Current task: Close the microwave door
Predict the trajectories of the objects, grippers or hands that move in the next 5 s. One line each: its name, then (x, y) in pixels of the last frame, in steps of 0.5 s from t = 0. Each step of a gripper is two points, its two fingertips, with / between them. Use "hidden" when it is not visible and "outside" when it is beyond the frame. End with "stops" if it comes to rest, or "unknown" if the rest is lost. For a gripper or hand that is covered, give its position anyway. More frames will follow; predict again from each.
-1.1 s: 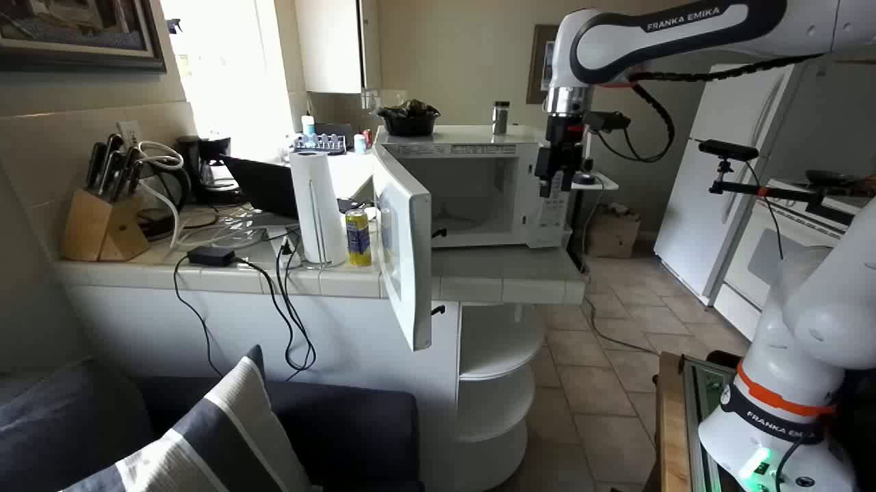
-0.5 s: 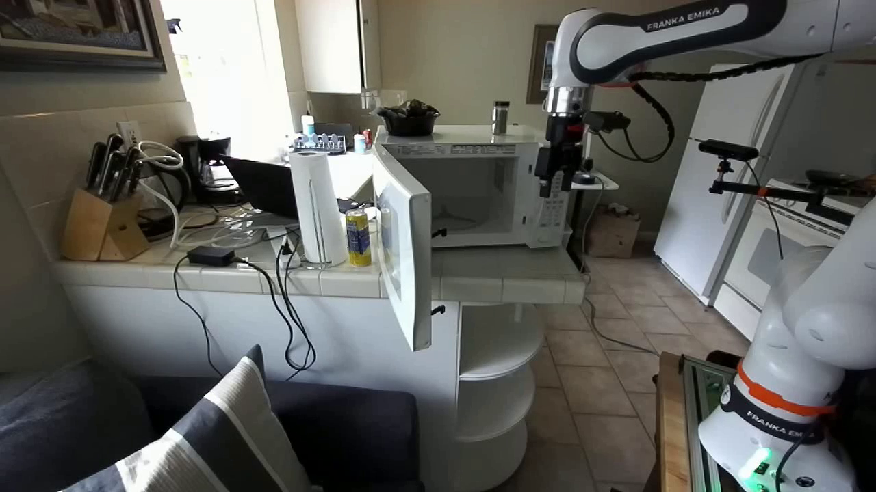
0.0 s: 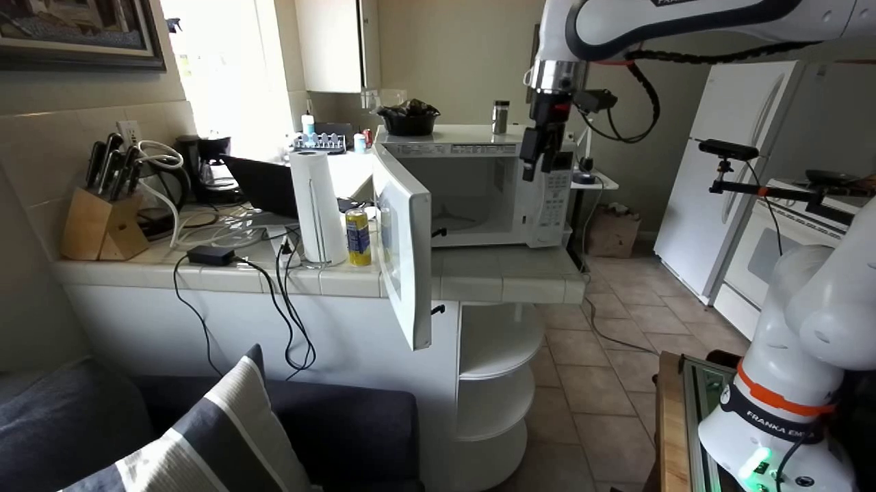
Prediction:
white microwave door: (400, 239) (400, 239) (400, 239) (400, 239) (400, 239) (400, 239) (400, 239) (400, 239) (405, 237) (426, 230) (439, 219)
gripper: (546, 173)/(530, 182) (498, 120)/(489, 131) (423, 122)/(423, 132) (381, 154)/(382, 154) (407, 171)/(407, 171) (405, 183)/(405, 183) (396, 176)/(396, 177) (391, 182)/(391, 182) (390, 193)/(390, 193) (439, 188)/(439, 188) (475, 185)/(475, 185)

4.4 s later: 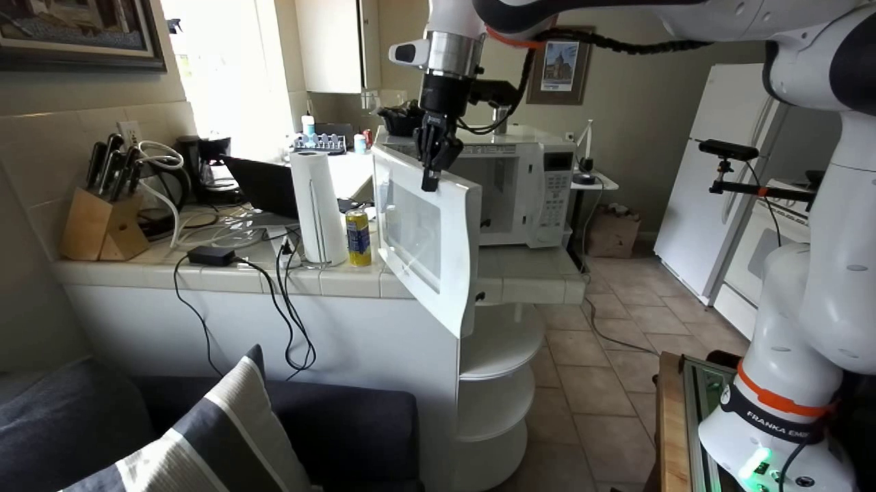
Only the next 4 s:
white microwave door: (423, 232) (436, 222) (450, 211) (463, 201) stops
gripper: (428, 191)/(428, 191) (470, 185)/(471, 185) (496, 176)/(496, 176) (507, 177)/(507, 178) (499, 176)/(499, 177) (499, 181)/(499, 181) (527, 169)/(527, 169) (554, 143)/(552, 148) (559, 104)/(544, 112)

